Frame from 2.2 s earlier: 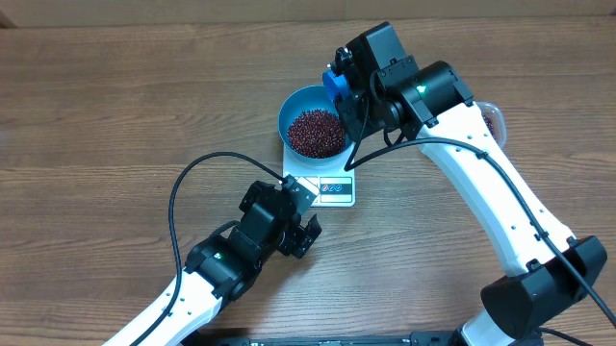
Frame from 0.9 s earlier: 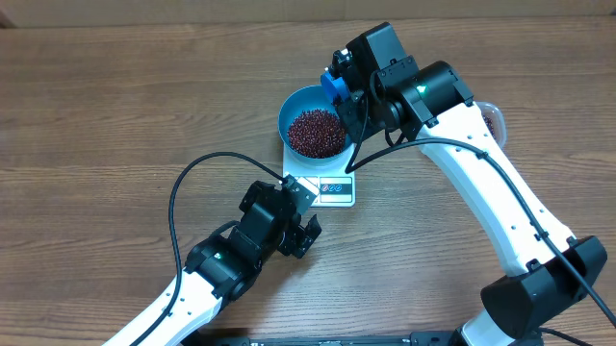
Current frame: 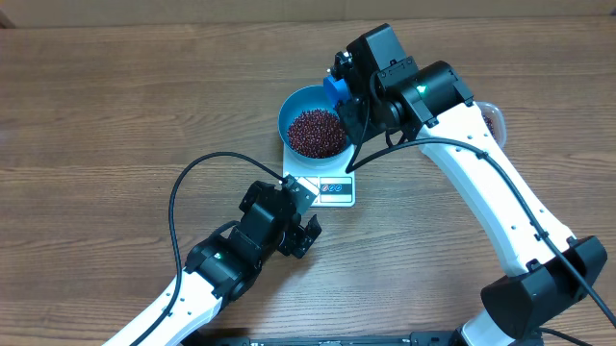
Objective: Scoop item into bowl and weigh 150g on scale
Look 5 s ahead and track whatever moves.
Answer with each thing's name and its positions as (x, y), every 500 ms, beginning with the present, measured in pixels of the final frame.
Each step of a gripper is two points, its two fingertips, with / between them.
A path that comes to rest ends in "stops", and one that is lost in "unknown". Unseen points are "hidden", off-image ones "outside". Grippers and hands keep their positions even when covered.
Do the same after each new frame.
blue plastic scoop: (342, 92) (326, 100) (380, 91) (434, 82) (480, 76) (496, 82) (512, 88) (477, 85) (381, 73) (336, 83) (329, 89)
robot's right gripper: (356, 119)/(356, 119) (334, 120)/(334, 120) (350, 99)/(350, 99) (420, 81)/(420, 81) (482, 101)/(482, 101) (506, 127)/(506, 127) (499, 127)/(499, 127) (490, 119)/(490, 119) (384, 92)/(384, 92) (339, 113)/(339, 113) (344, 113)/(344, 113)

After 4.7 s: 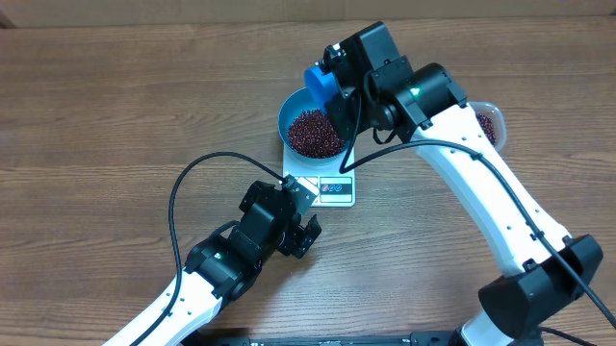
blue plastic scoop: (327, 86) (330, 91) (327, 98) (323, 105) (320, 111) (324, 115) (318, 120) (314, 111) (315, 108) (324, 106) (329, 104)
robot's right gripper: (341, 111)/(341, 111) (343, 114)/(344, 114) (343, 125)/(343, 125) (335, 135)/(335, 135) (329, 132)/(329, 132) (335, 135)/(335, 135) (327, 146)/(327, 146) (323, 135)/(323, 135) (325, 131)/(325, 131) (338, 127)/(338, 127) (345, 119)/(345, 119)

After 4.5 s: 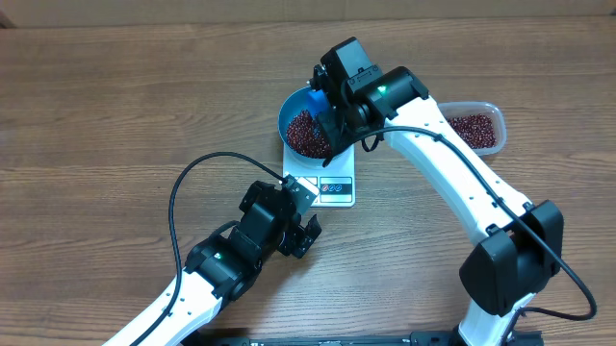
blue plastic scoop: (324, 106) (329, 104) (334, 101) (342, 99) (341, 101) (327, 108) (324, 114) (335, 111) (336, 105) (336, 99) (337, 94)
robot's right gripper: (338, 127)/(338, 127) (345, 119)/(345, 119) (347, 122)/(347, 122) (352, 121)/(352, 121) (354, 123)/(354, 122) (337, 133)/(337, 133) (331, 136)/(331, 136) (343, 132)/(343, 132) (345, 129)/(345, 129) (343, 125)/(343, 125) (345, 117)/(345, 117)

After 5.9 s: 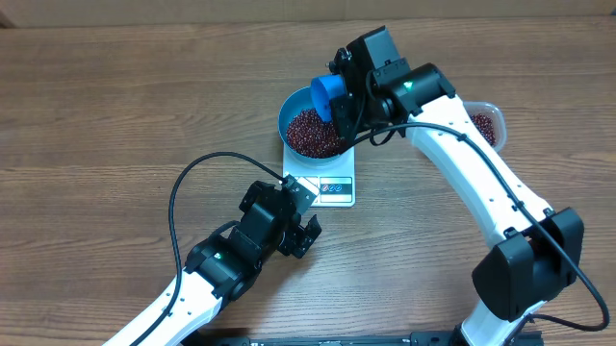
blue plastic scoop: (333, 96) (340, 112) (325, 119) (316, 121) (317, 119) (319, 118) (319, 117) (327, 108) (332, 107) (333, 107) (346, 92)
robot's right gripper: (340, 118)/(340, 118) (350, 135)/(350, 135) (337, 141)/(337, 141) (325, 145)/(325, 145) (327, 132)/(327, 132) (328, 138)/(328, 138) (332, 150)/(332, 150) (336, 133)/(336, 133) (339, 132)/(339, 132) (339, 132)/(339, 132) (344, 124)/(344, 124)

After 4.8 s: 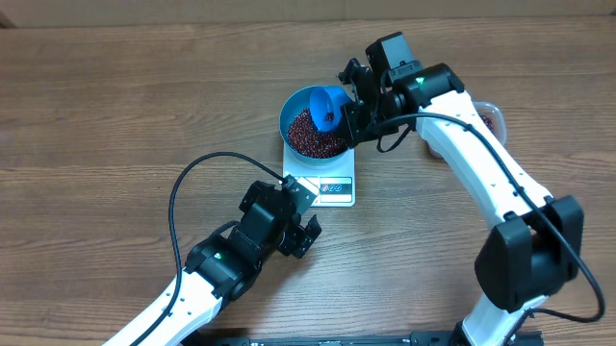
blue plastic scoop: (334, 107) (363, 71) (460, 74) (517, 83) (520, 96) (495, 106) (483, 114) (472, 122) (460, 130) (453, 134) (447, 137)
robot's right gripper: (341, 132)/(341, 132) (369, 105)/(369, 105) (451, 104)/(451, 104) (504, 120)/(504, 120) (504, 136)/(504, 136) (500, 131)/(500, 131) (483, 121)/(483, 121) (465, 128)/(465, 128) (439, 127)/(444, 134) (429, 123)/(454, 155) (432, 118)/(475, 147)

